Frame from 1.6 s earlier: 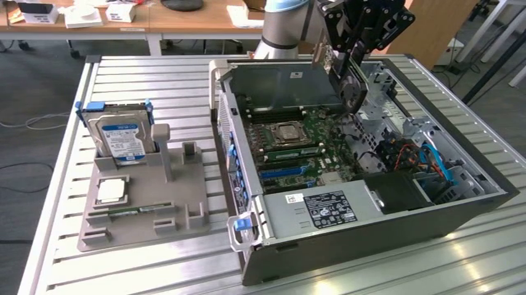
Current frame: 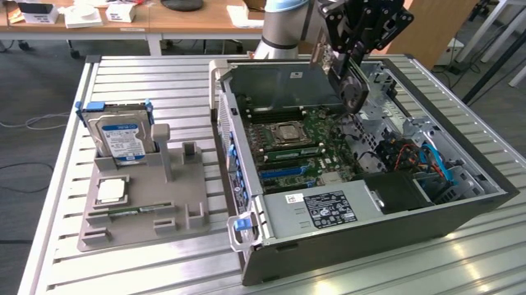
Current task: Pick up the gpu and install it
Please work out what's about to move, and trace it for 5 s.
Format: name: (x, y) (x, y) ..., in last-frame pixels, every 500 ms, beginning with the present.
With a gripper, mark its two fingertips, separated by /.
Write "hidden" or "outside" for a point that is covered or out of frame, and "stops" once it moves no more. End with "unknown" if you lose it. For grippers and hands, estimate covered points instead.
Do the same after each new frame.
graphics card: (343, 79) (342, 79) (342, 78) (341, 78) (339, 77) (337, 77) (336, 77) (334, 77) (332, 77) stops

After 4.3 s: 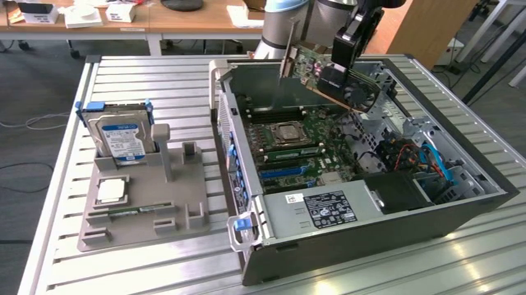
graphics card: (331, 78) (330, 79) (328, 80) (327, 81) (325, 82) (324, 83) (322, 84) stops

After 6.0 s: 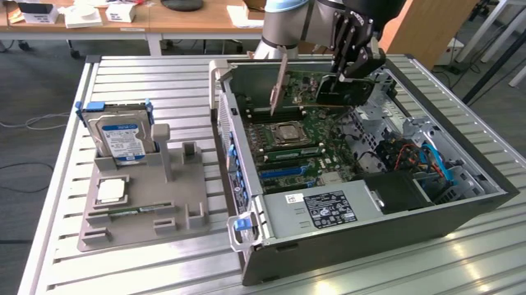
graphics card: (321, 88) (319, 91) (317, 95) (316, 100) (316, 102) (315, 104) (314, 106) (313, 107) (313, 110) (312, 113) (311, 116)
black two-finger gripper: (339, 87)/(336, 82) (337, 90)/(335, 85) (335, 95)/(333, 90) (334, 99)/(331, 94) (333, 101)/(330, 96) (332, 103)/(330, 98) (331, 105)/(329, 100) (330, 107)/(328, 102) (330, 109)/(327, 104) (329, 112)/(327, 107) (328, 114)/(326, 109)

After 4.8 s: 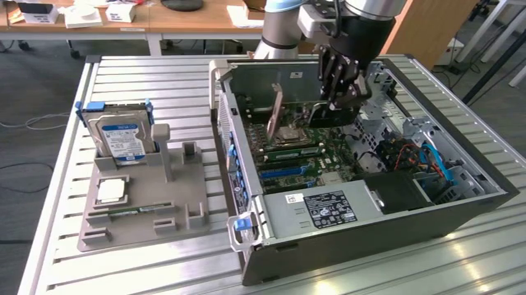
graphics card: (311, 115) (310, 118) (309, 120) (308, 123) (306, 125) (303, 130) (301, 131) stops
black two-finger gripper: (329, 113)/(326, 108) (327, 116)/(325, 111) (326, 119)/(324, 114) (325, 122)/(322, 117) (322, 124)/(320, 119) (319, 128)/(317, 123) (318, 129)/(315, 124) stops

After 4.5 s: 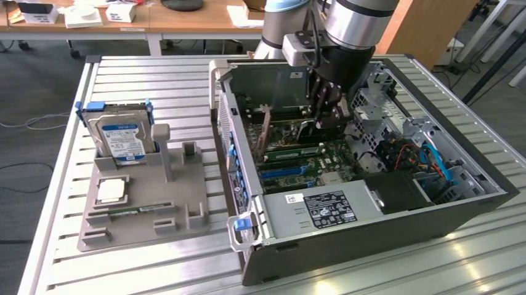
graphics card: (299, 133) (298, 133) (297, 134) (297, 135) (296, 136) (296, 138) (295, 140) (295, 142) (295, 144) stops
black two-finger gripper: (316, 131)/(313, 126) (315, 131)/(312, 126) (314, 132)/(311, 127) (313, 133)/(310, 128) (312, 135)/(309, 130) (311, 136)/(309, 131) (311, 138)/(308, 133) (310, 140)/(308, 135) (310, 142)/(307, 137) stops

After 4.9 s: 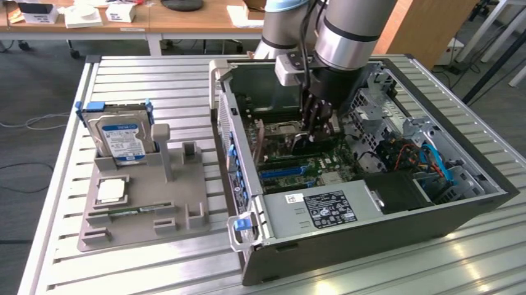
graphics card: (294, 146) (294, 148) (293, 149) (291, 149) (290, 149) (289, 150) (289, 151) stops
black two-finger gripper: (309, 144)/(307, 139) (308, 146)/(306, 141) (308, 147)/(305, 142) (306, 147)/(304, 143) (305, 148)/(302, 143) (304, 148)/(302, 143) (303, 149)/(301, 144) stops

